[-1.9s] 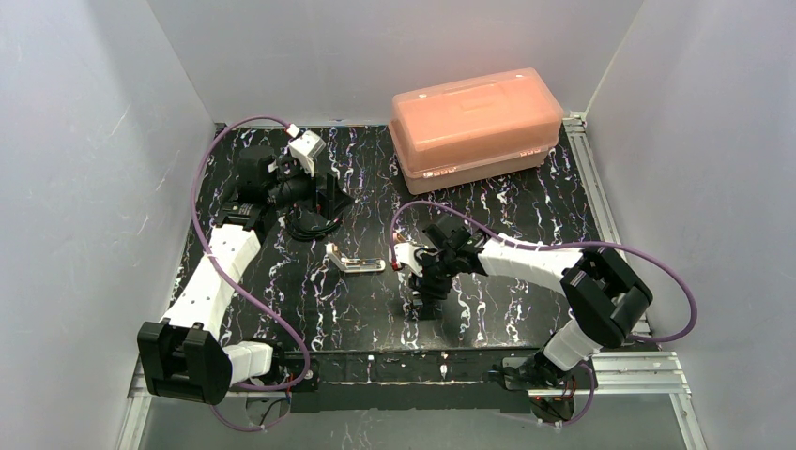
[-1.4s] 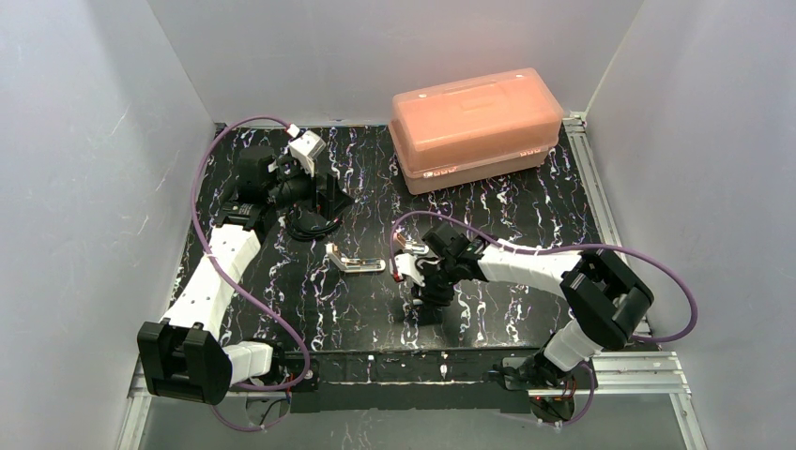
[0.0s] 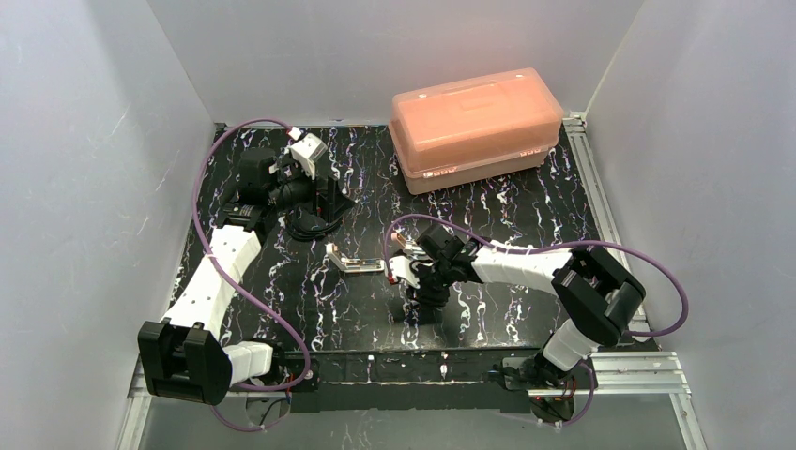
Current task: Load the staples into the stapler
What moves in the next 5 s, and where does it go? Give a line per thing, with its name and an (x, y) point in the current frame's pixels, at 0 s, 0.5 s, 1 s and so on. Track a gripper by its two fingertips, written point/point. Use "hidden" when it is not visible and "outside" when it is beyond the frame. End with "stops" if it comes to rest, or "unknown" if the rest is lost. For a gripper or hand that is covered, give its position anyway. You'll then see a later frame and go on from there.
robot's left gripper: (330, 185)/(355, 201) (331, 185)/(355, 201) (331, 185)/(355, 202) (331, 184)/(354, 202) (330, 185)/(354, 202) (334, 190)/(356, 208) (364, 203)/(372, 224) (397, 217)/(399, 237) (406, 225)/(407, 242) (408, 232)/(408, 245) (408, 236)/(408, 244)
robot's right gripper: (422, 309)/(421, 298) (422, 305)/(421, 294) (420, 305)/(418, 293) (419, 304)/(417, 295) (418, 304)/(417, 299) (421, 303)/(420, 301) (415, 249)/(415, 247) (412, 242)/(412, 240) stops

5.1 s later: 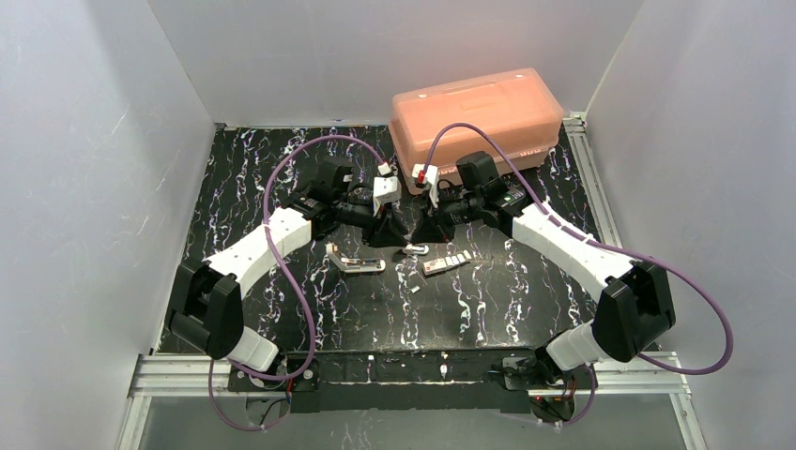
small staple strip: (409, 241) (409, 241) (408, 240) (410, 236) (404, 235) (380, 241) (375, 253) stops
robot's left gripper: (408, 236)/(408, 243) (408, 239)/(408, 241) (408, 236)/(408, 239) (410, 236)/(410, 238) (411, 232)/(411, 235) (382, 237)/(382, 240) (377, 253)/(377, 256) (374, 252)/(373, 254) (374, 248)/(374, 250) (372, 255)/(372, 257) (372, 255)/(372, 257)
robot's right gripper: (412, 239)/(413, 237) (412, 239)/(413, 237) (412, 248)/(419, 225) (437, 236)/(448, 213) (453, 245)/(465, 224) (462, 245)/(476, 224) stops

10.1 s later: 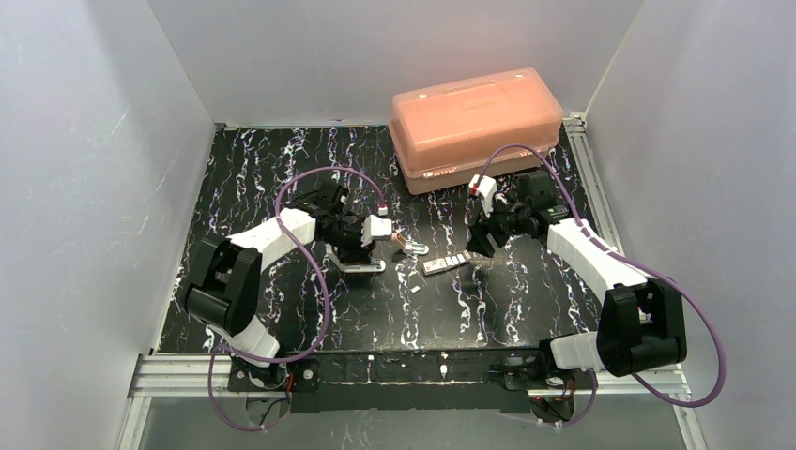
robot's left gripper: (372, 260)/(372, 262) (372, 260)/(372, 262) (372, 260)/(372, 263) (372, 260)/(372, 263) (373, 261)/(373, 264) (372, 260)/(372, 265) (371, 255)/(372, 267) (368, 244)/(368, 263) (348, 227)/(353, 248) (315, 199)/(335, 223) (295, 194)/(321, 216)
robot's right gripper: (466, 247)/(478, 227) (466, 247)/(478, 227) (466, 247)/(478, 227) (466, 247)/(478, 227) (466, 247)/(478, 228) (466, 247)/(478, 228) (466, 248)/(478, 229) (466, 248)/(478, 229) (466, 246)/(479, 226) (472, 238)/(491, 214) (472, 229)/(494, 208)

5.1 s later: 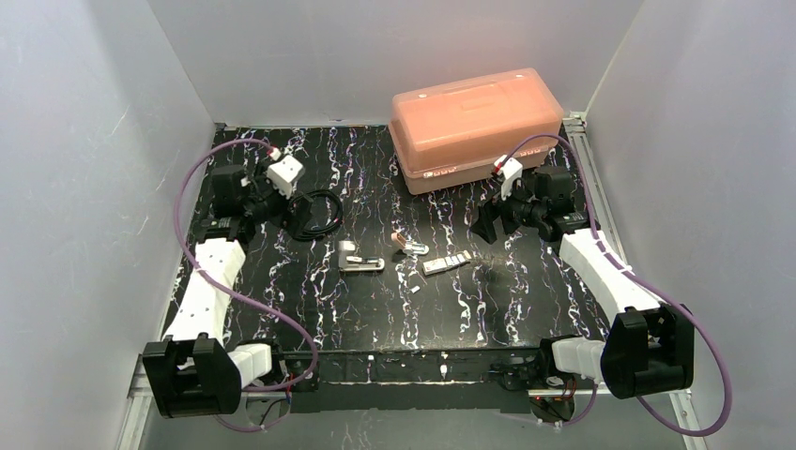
robot's left gripper: (287, 192)/(314, 213) (287, 207)/(306, 229) (327, 224)/(335, 250) (362, 237)/(364, 264) (376, 246)/(376, 271) (403, 278)/(405, 294) (410, 292)/(414, 301) (414, 289)/(418, 295) stops
robot's right gripper: (471, 226)/(494, 207) (463, 226)/(483, 206) (455, 235)/(471, 211) (459, 239)/(473, 213) (459, 249)/(470, 225) (465, 250)/(477, 230) (477, 245)/(492, 228) stops

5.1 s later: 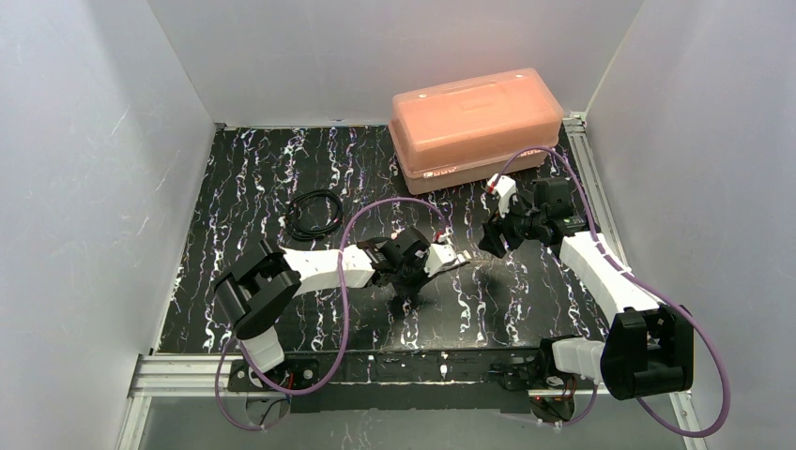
small staple strip: hidden hidden hidden (440, 265) (444, 262) (445, 259) (443, 255) (441, 250) (440, 242) (440, 231) (439, 221)
robot's left gripper: (416, 291)/(417, 293) (414, 291)/(414, 293) (429, 264)/(429, 266) (439, 264)/(439, 266) (444, 260)/(444, 262) (444, 257)/(444, 259) (444, 255)/(444, 257) (440, 246)/(442, 256) (426, 214)/(432, 237) (428, 206)/(429, 234) (436, 209)/(437, 225)
robot's right gripper: (479, 245)/(493, 228) (472, 244)/(484, 224) (461, 254)/(466, 231) (448, 263)/(449, 240) (446, 262)/(446, 245) (445, 259)/(445, 250) (445, 255)/(445, 253) (444, 253)/(444, 251) (439, 235)/(439, 234) (438, 218)/(439, 218) (441, 216)/(442, 217)

